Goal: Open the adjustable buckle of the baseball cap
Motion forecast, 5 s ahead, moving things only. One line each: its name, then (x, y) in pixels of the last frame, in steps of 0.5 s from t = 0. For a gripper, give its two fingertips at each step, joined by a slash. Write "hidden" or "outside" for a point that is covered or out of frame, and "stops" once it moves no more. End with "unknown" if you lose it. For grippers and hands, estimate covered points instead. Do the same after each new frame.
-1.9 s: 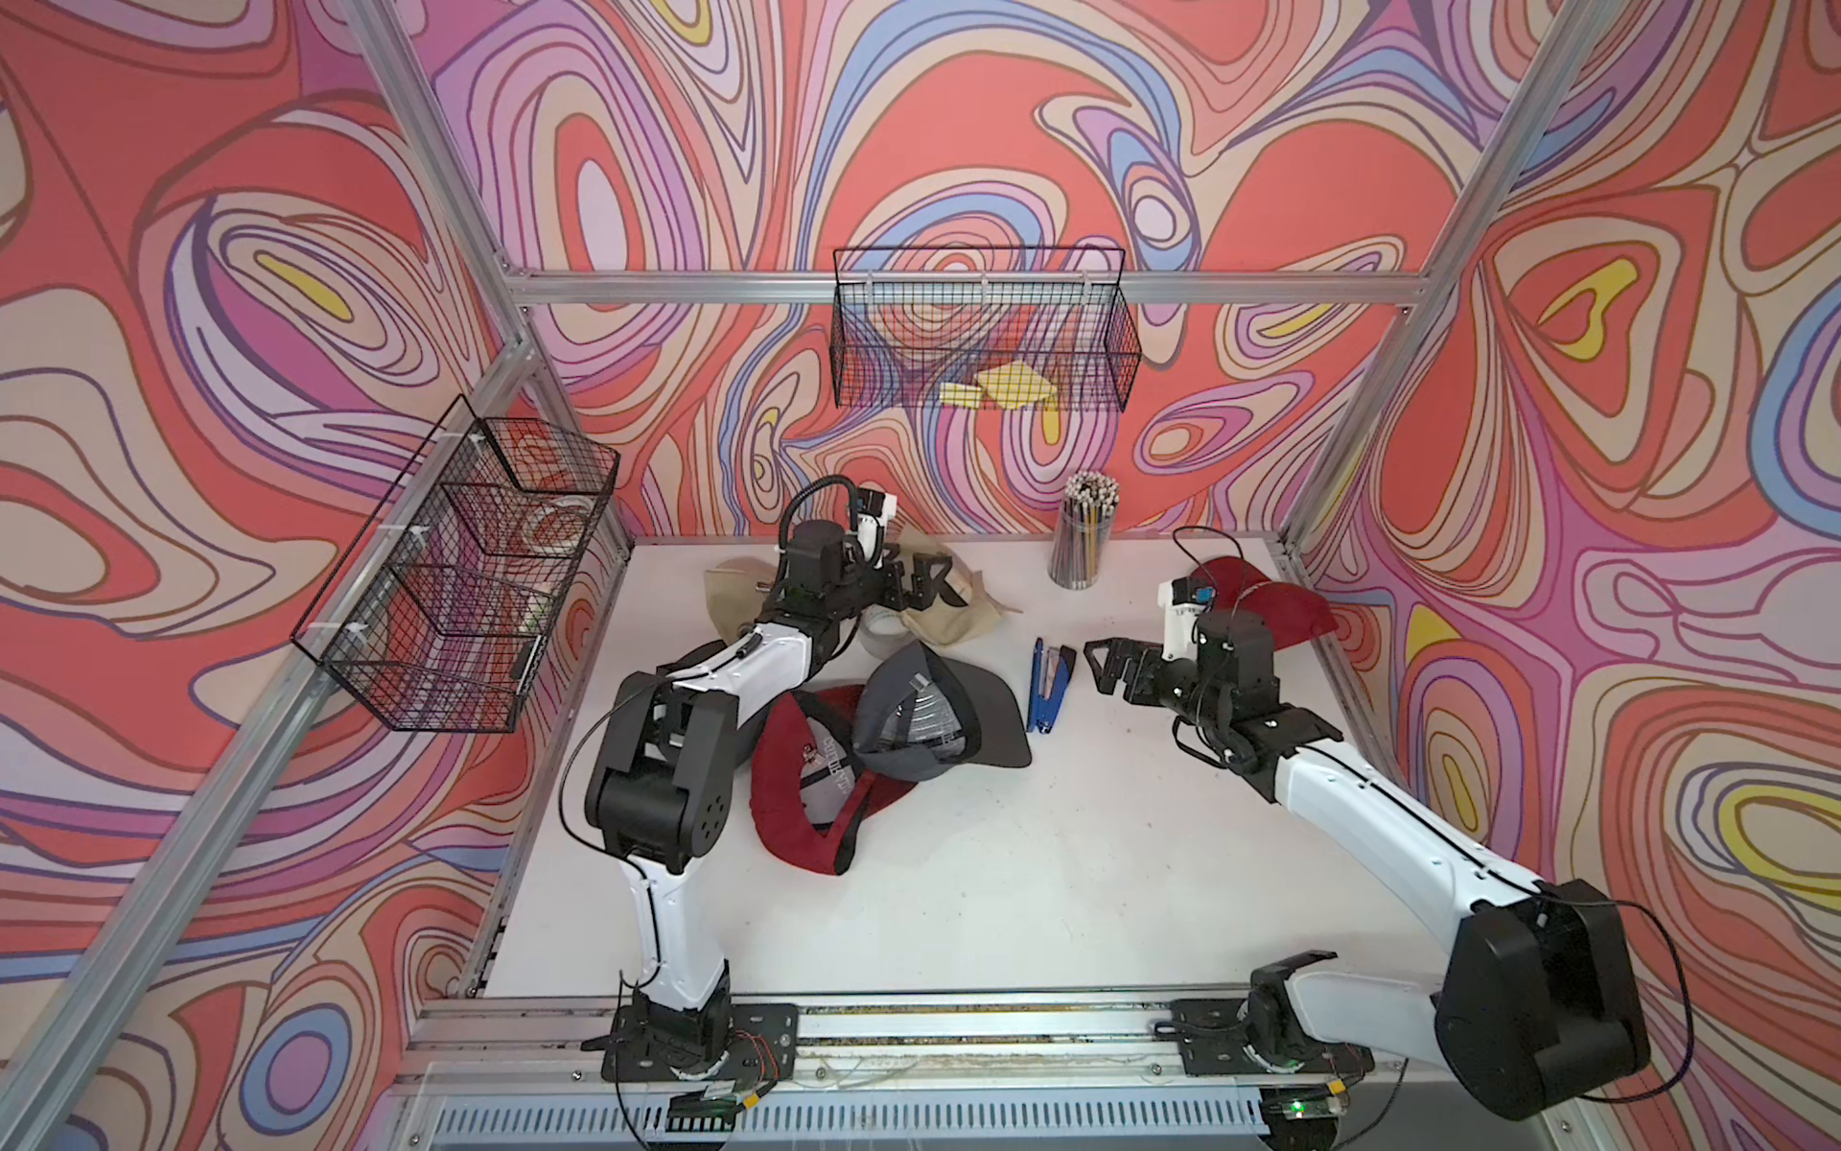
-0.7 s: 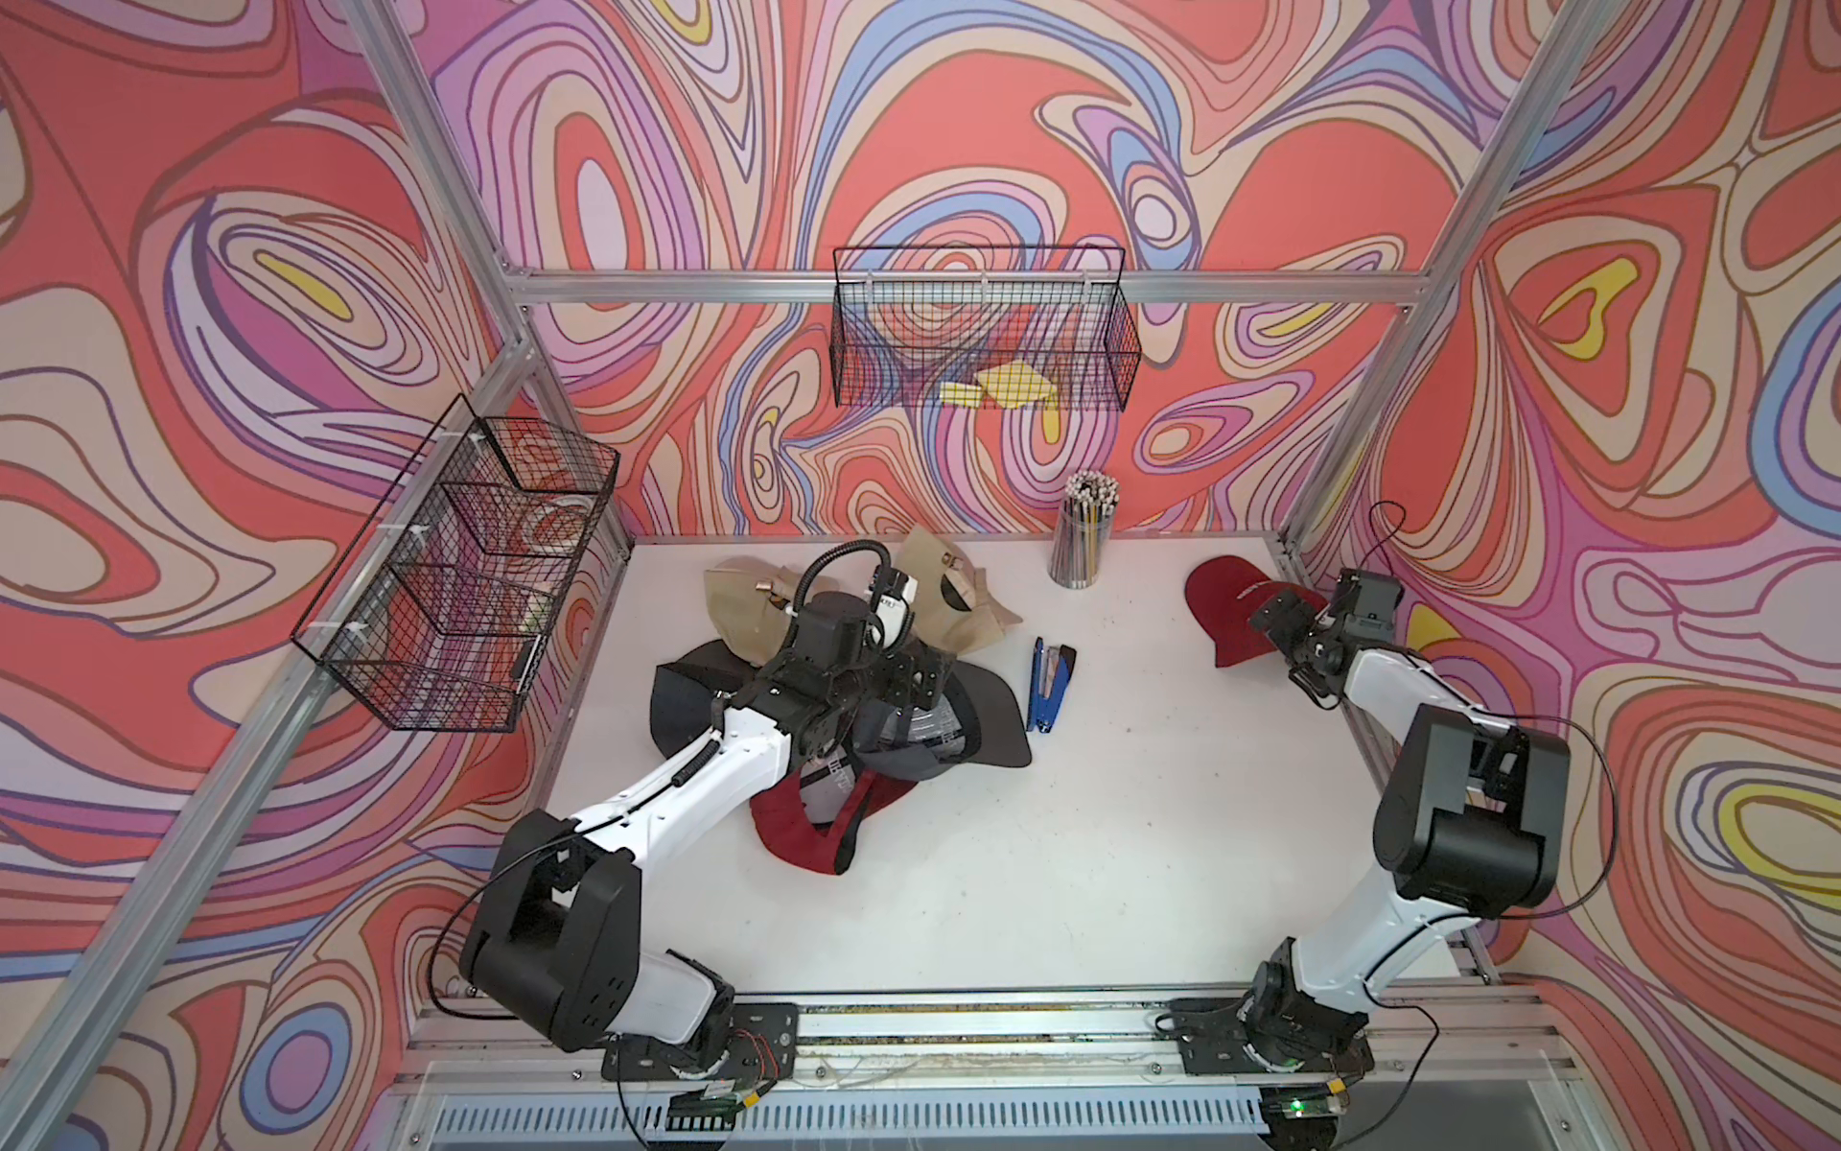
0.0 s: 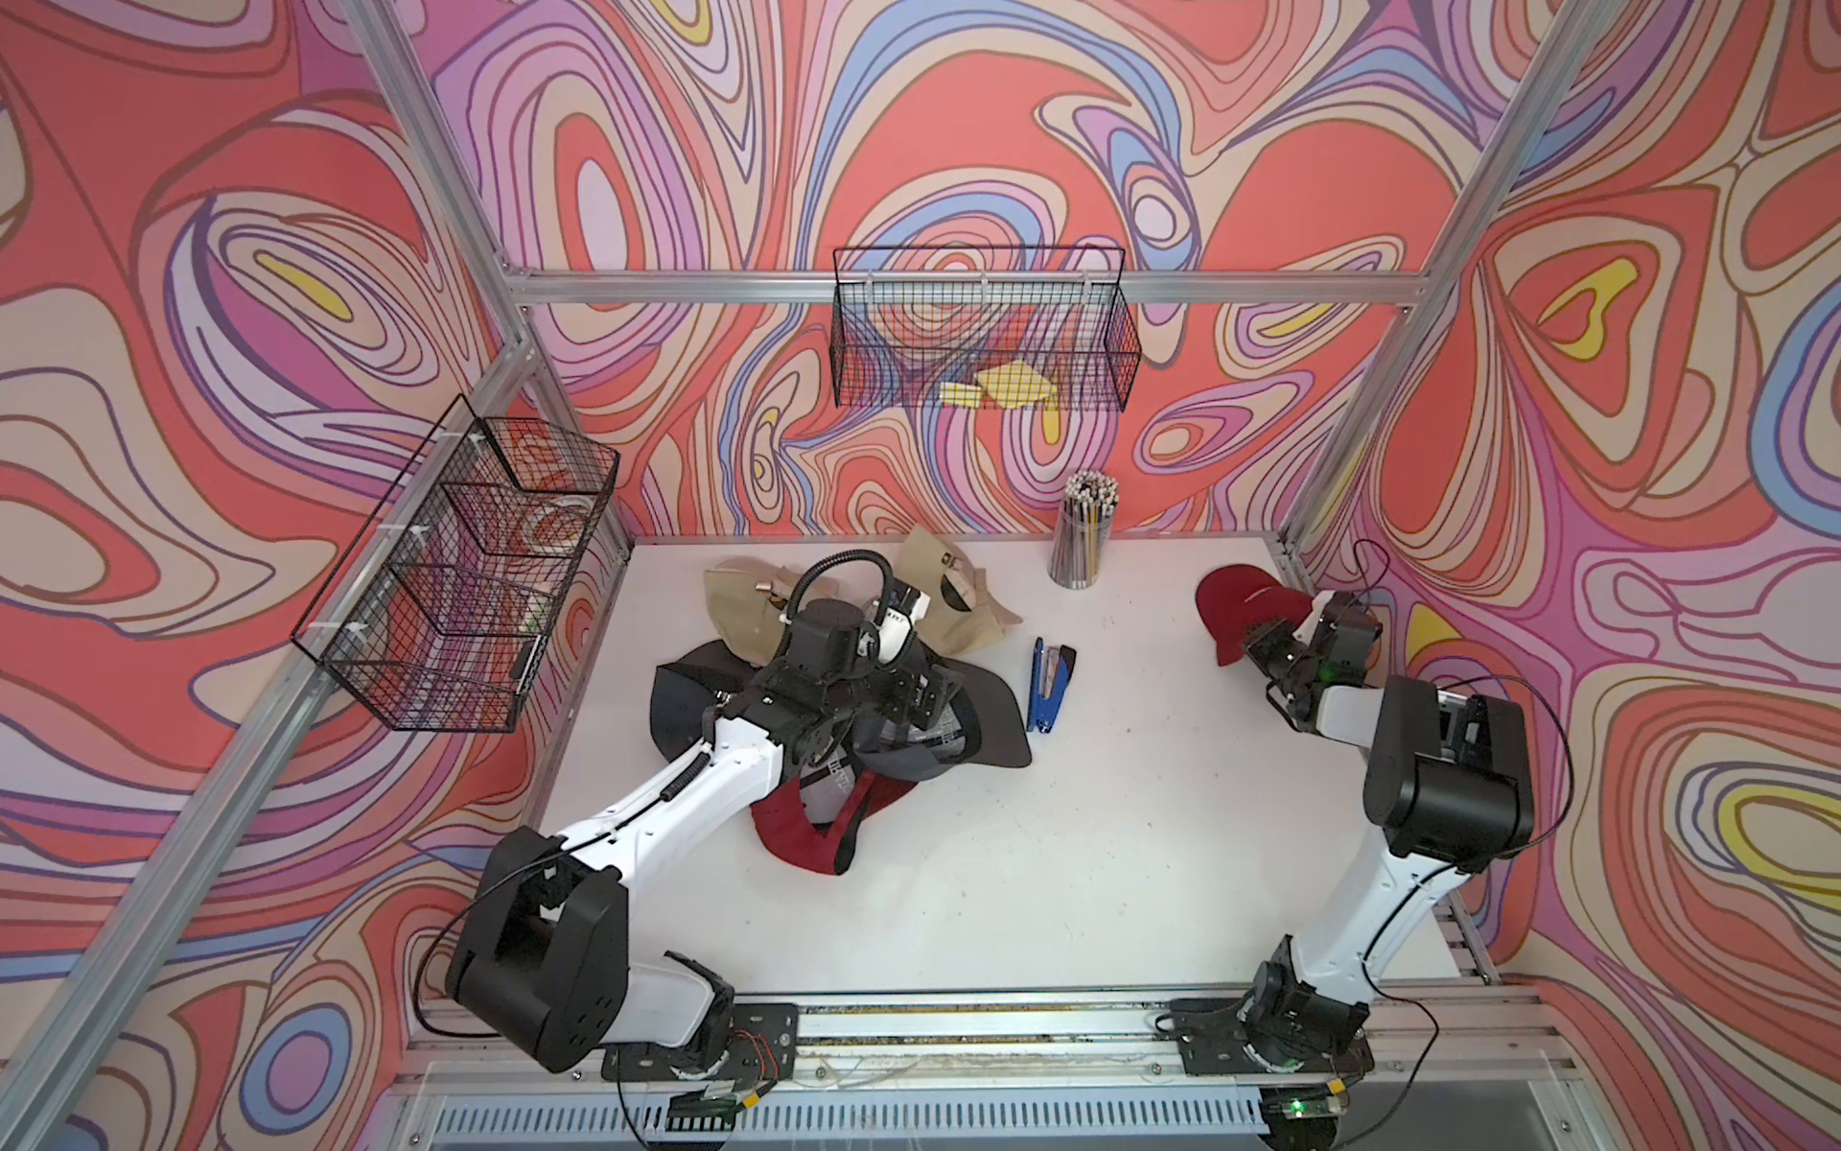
dark red baseball cap: (1263, 613) (1241, 597) (1197, 595) (1132, 614) (1107, 635) (1113, 660) (1097, 638) (1072, 611) (1060, 630) (1061, 641) (1066, 649)
robot's left gripper: (905, 646)/(961, 677) (923, 672)/(975, 710) (974, 677)/(1014, 728) (1007, 646)/(1046, 710) (1028, 633)/(1065, 701) (1040, 636)/(1065, 684) (1030, 641)/(1032, 644) (1007, 624)/(1010, 626) (1001, 643)/(1003, 644) (1003, 653)/(1005, 654) (987, 644)/(1029, 664)
robot's right gripper: (1249, 629)/(1251, 630) (1242, 613)/(1242, 613) (1204, 592)/(1204, 592) (1128, 611)/(1128, 611) (1103, 631)/(1103, 631) (1071, 640)/(1072, 640) (1059, 631)/(1087, 654) (1092, 654)/(1140, 666) (1119, 637)/(1152, 645) (1117, 622)/(1147, 633) (1115, 634)/(1116, 634)

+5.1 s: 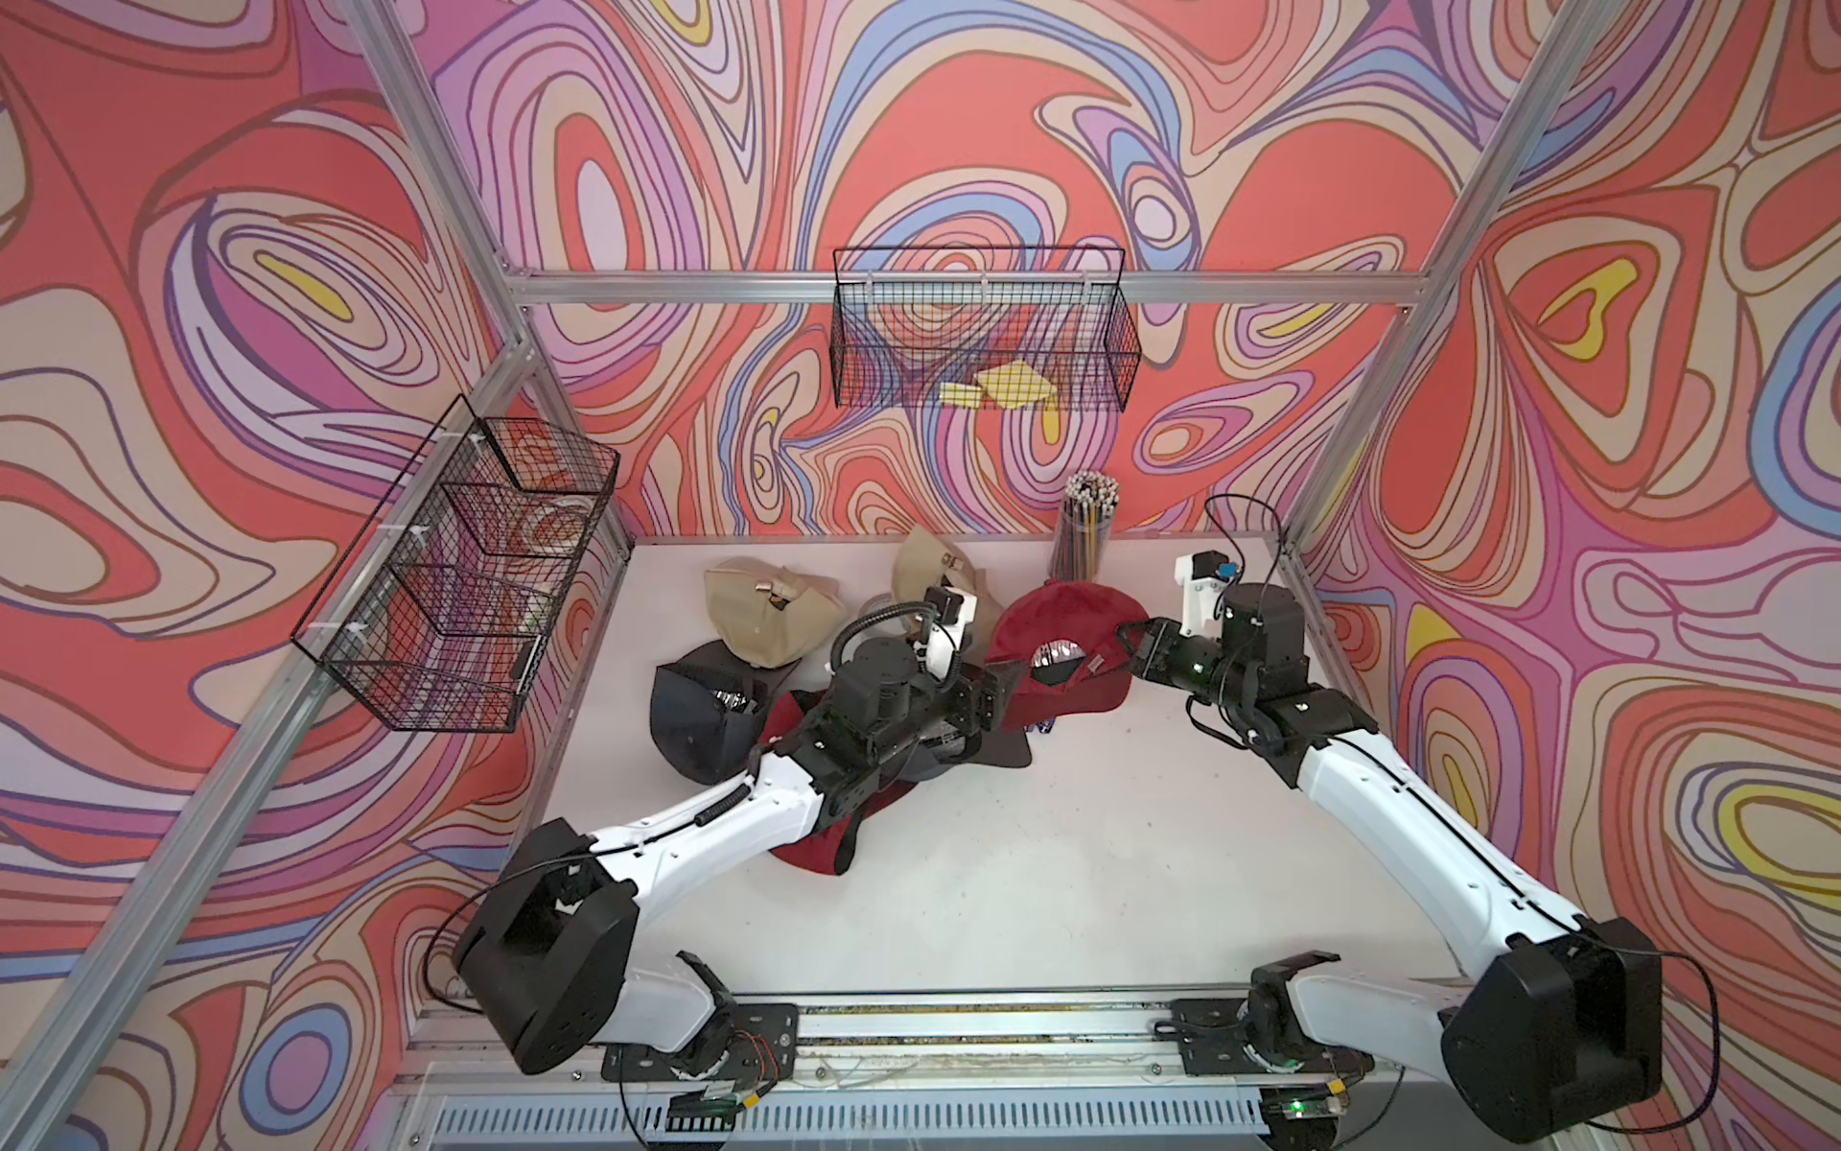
dark red baseball cap: (1067, 650) (1079, 645) (1062, 656) (1040, 675) (1027, 679) (1015, 693) stops
robot's left gripper: (976, 638)/(1024, 662) (972, 614)/(1017, 653) (1001, 600)/(1039, 645) (1027, 595)/(1060, 638) (1037, 613)/(1047, 625) (1006, 631)/(1009, 633) stops
robot's right gripper: (1118, 631)/(1118, 631) (1130, 600)/(1131, 600) (1107, 606)/(1108, 605) (1080, 614)/(1081, 613) (1068, 620)/(1069, 619) (1074, 619)/(1100, 609) (1067, 658)/(1084, 650) (1033, 661)/(1054, 659) (1043, 649)/(1073, 662) stops

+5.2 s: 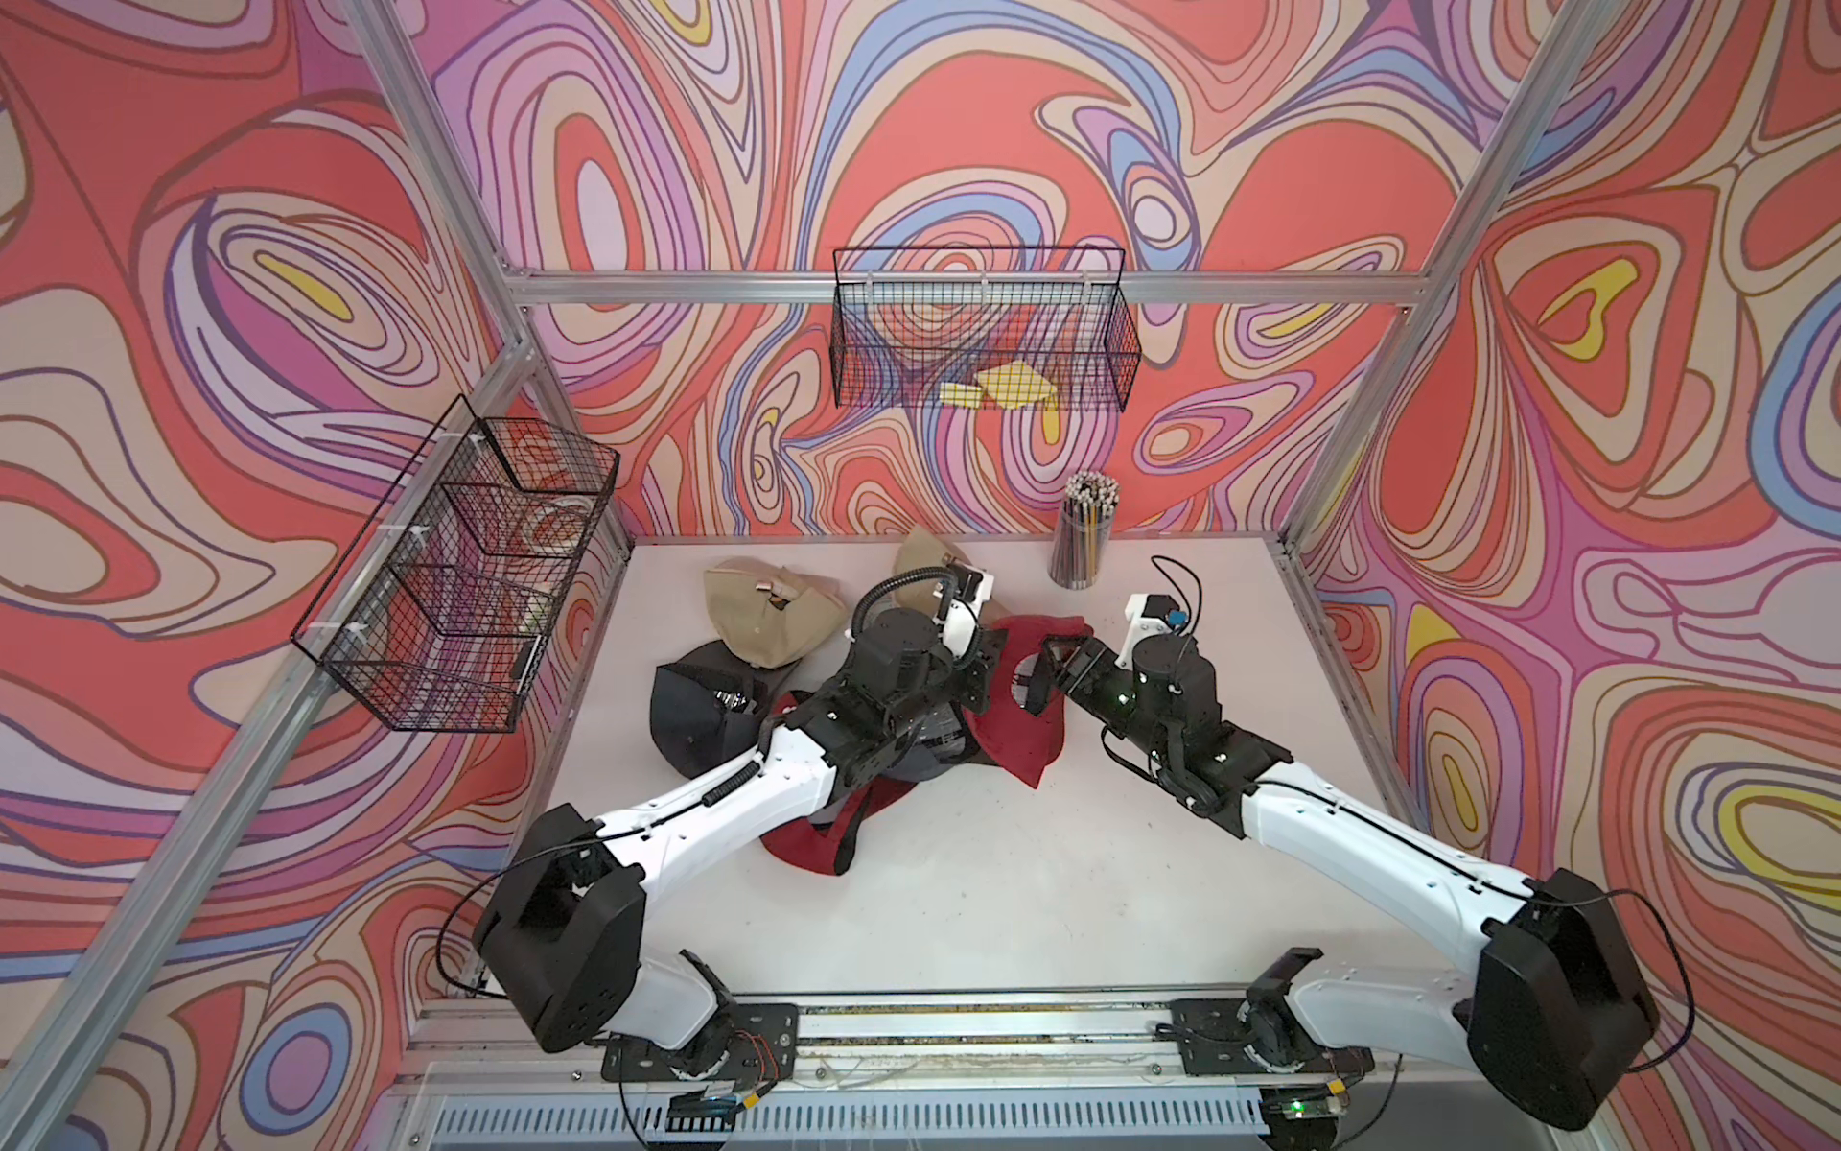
robot's left gripper: (1002, 629)/(1005, 631) (997, 630)/(1001, 632) (995, 629)/(998, 631) (991, 626)/(996, 628) (983, 609)/(987, 610) (988, 624)/(992, 625) (1000, 634)/(1003, 635) (1000, 632)/(1003, 633) (988, 638)/(1003, 642) (959, 632)/(994, 644) (966, 659)/(998, 687)
robot's right gripper: (1046, 639)/(1065, 653) (1056, 648)/(1064, 654) (1062, 652)/(1062, 653) (1076, 664)/(1076, 664) (1060, 666)/(1093, 669) (1066, 678)/(1087, 672) (1061, 688)/(1074, 680) (1063, 692)/(1069, 689) (1068, 684)/(1068, 684) (1061, 674)/(1061, 674) (1053, 666)/(1053, 666)

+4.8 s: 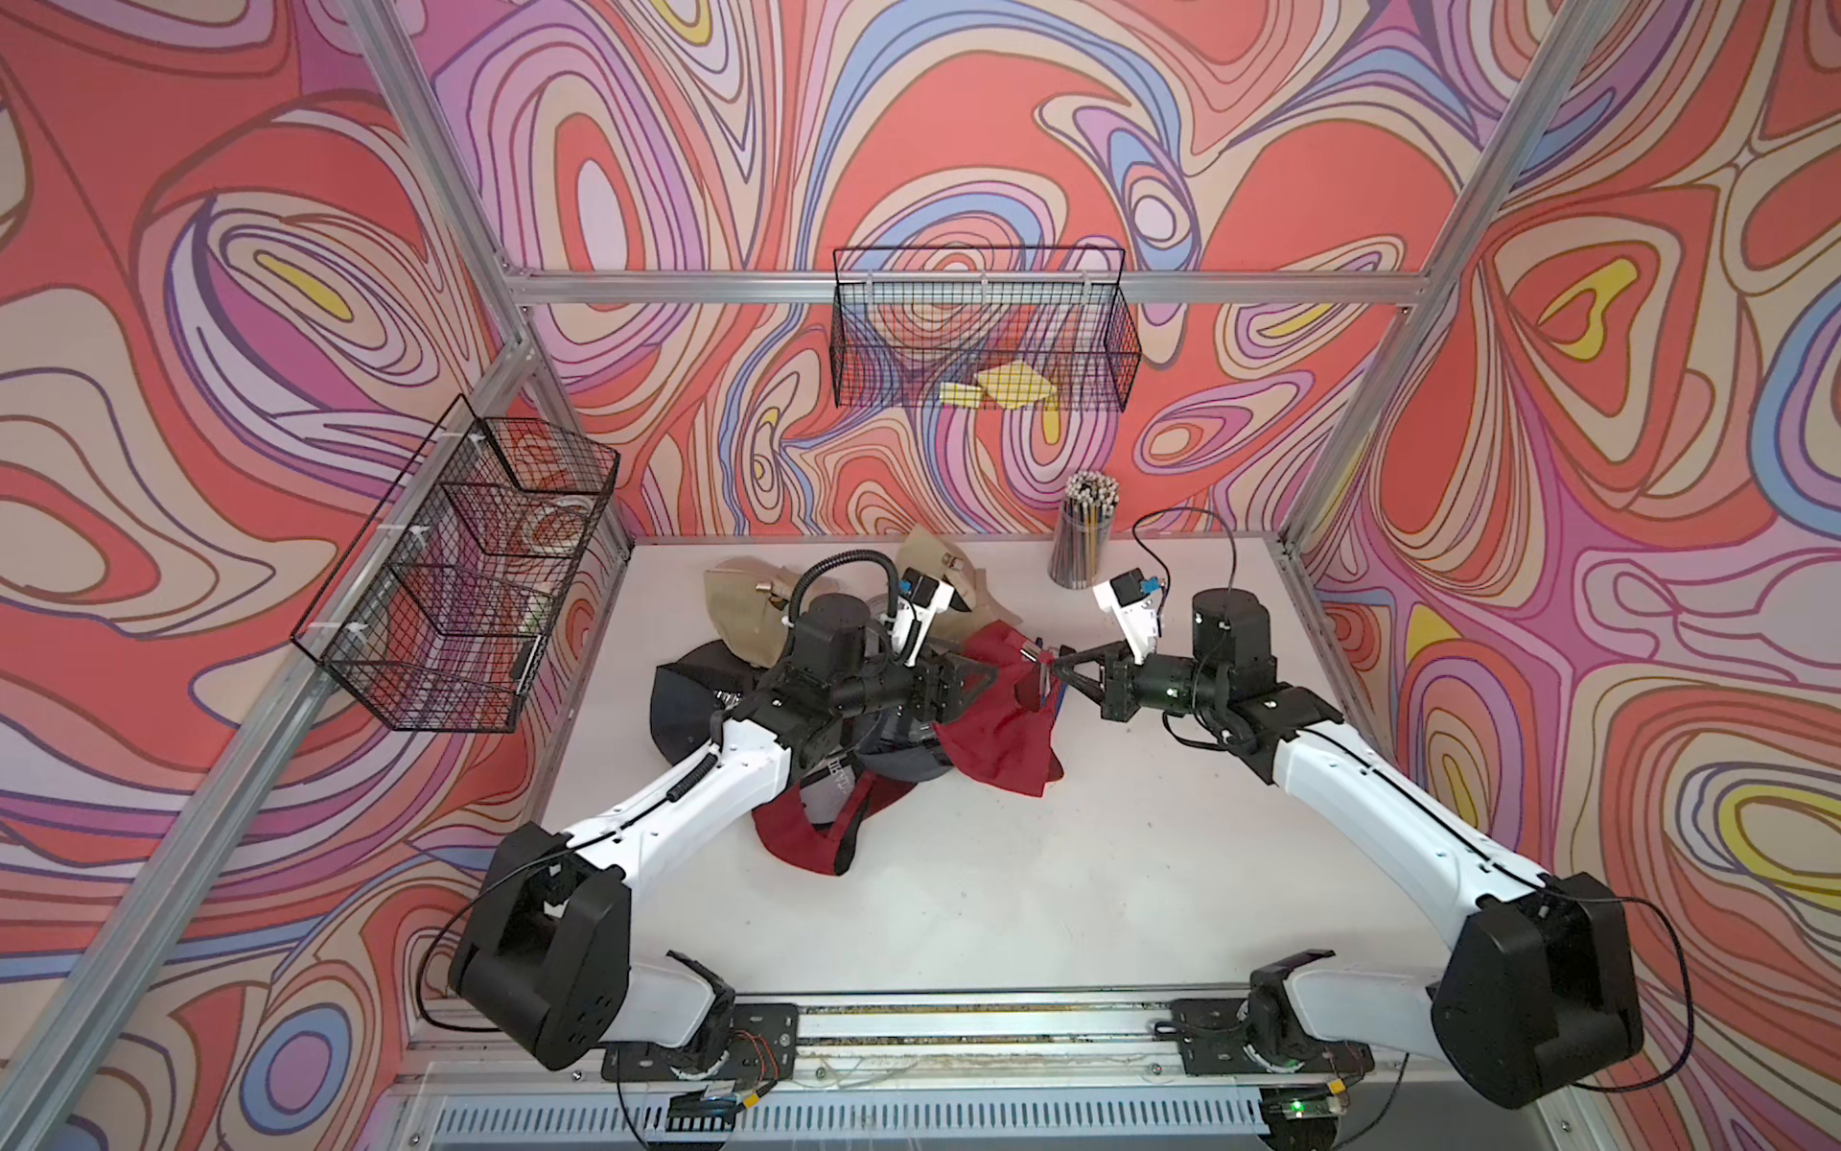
dark red baseball cap: (998, 711) (998, 711) (998, 711) (997, 717) (995, 722) (995, 719) (995, 716) (1014, 684) (1099, 677) (1149, 689) (1164, 689)
robot's left gripper: (962, 647)/(994, 668) (980, 659)/(1011, 701) (986, 653)/(1013, 689) (1001, 649)/(1022, 678) (1017, 657)/(1026, 669) (1023, 654)/(1024, 655) (1018, 633)/(1018, 633) (1030, 610)/(1031, 610) (1122, 590)/(1122, 591) (1178, 615)/(1179, 617) (1132, 634)/(1157, 660)
robot's right gripper: (1054, 666)/(1054, 666) (1049, 662)/(1049, 662) (1045, 660)/(1045, 660) (1042, 667)/(1042, 667) (1038, 671)/(1038, 671) (1031, 677)/(1031, 677) (1035, 703)/(1035, 703) (1051, 673)/(1091, 661) (1132, 616)/(1189, 624) (1136, 618)/(1194, 630) (1140, 627)/(1194, 644)

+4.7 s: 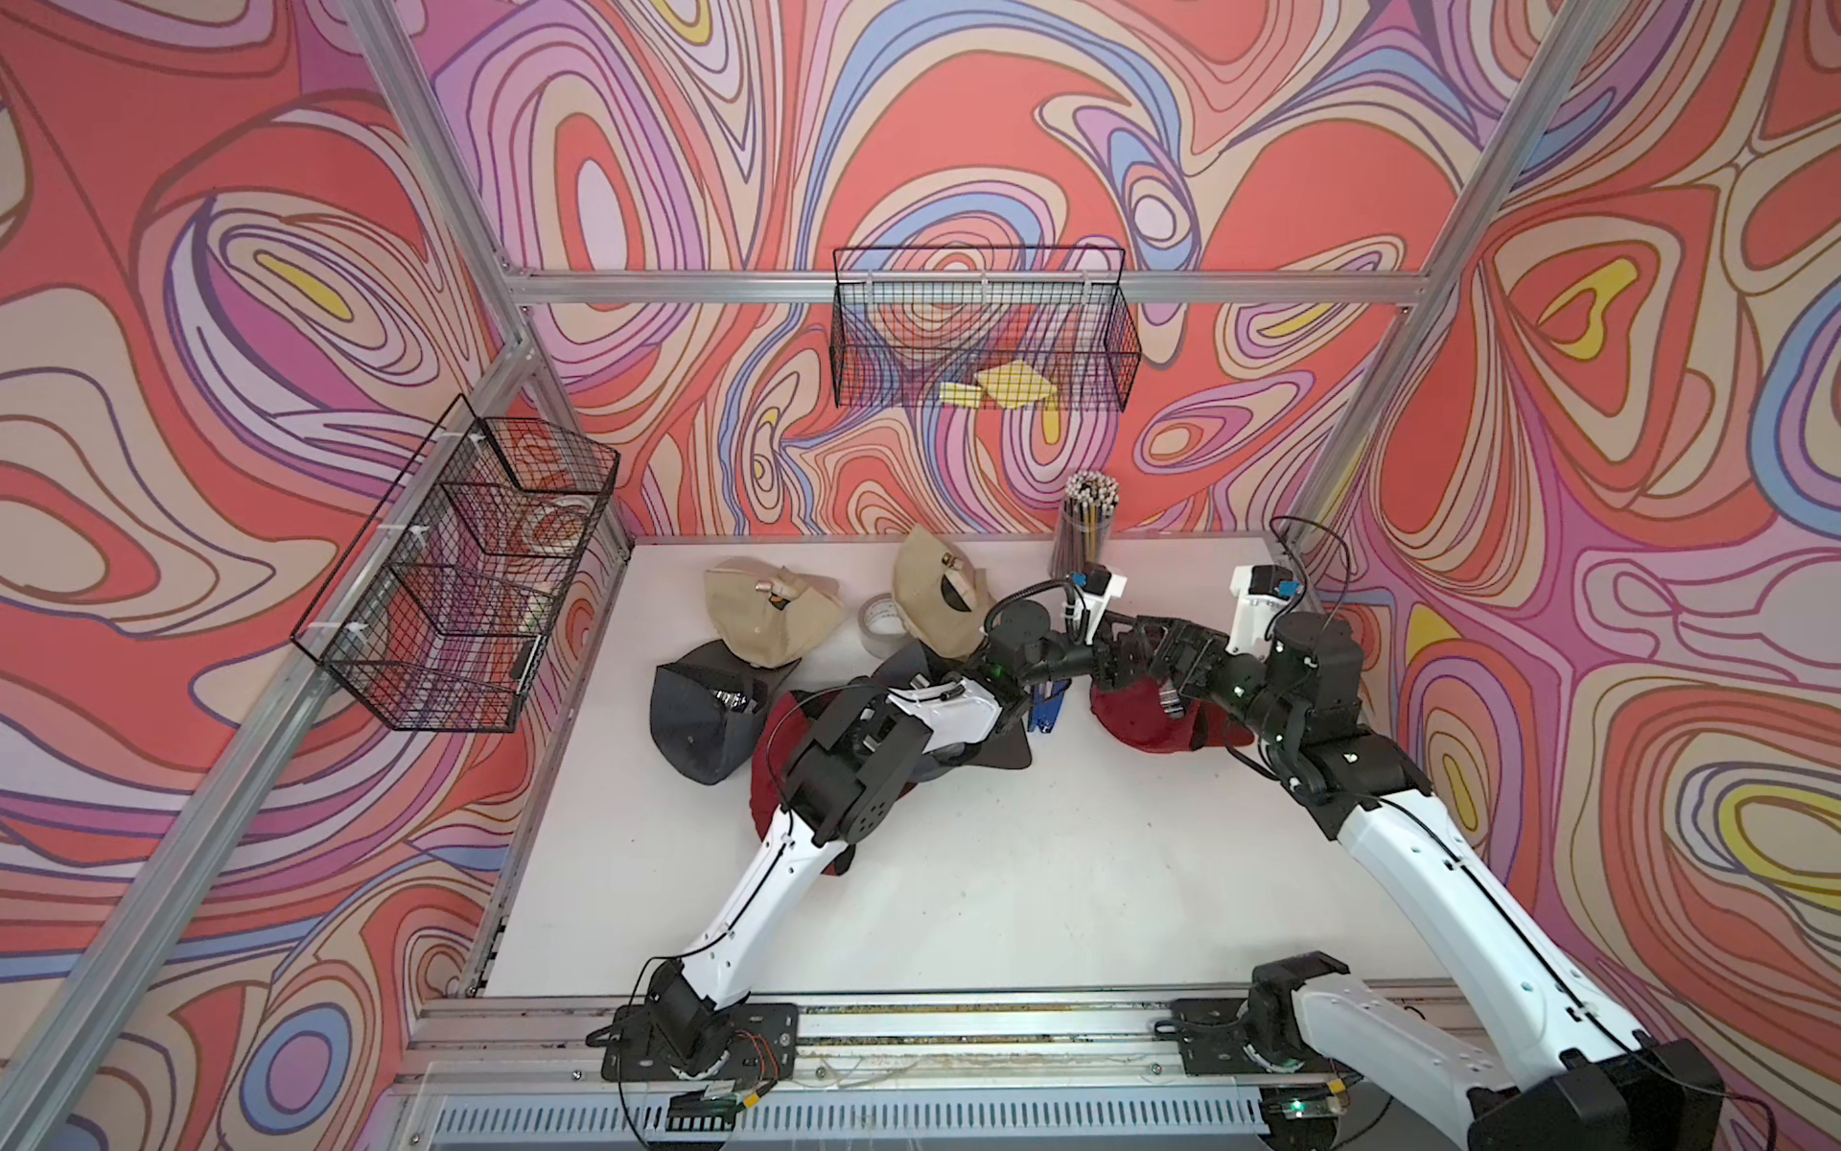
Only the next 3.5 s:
robot's left gripper: (1162, 629)/(1175, 646) (1096, 620)/(1126, 650) (921, 640)/(969, 669) (720, 695)/(795, 701) (715, 720)/(783, 721) (723, 707)/(788, 708) stops
robot's right gripper: (1138, 622)/(1195, 636) (1153, 627)/(1204, 647) (1164, 638)/(1215, 660) (1185, 659)/(1246, 674) (1169, 667)/(1236, 671) stops

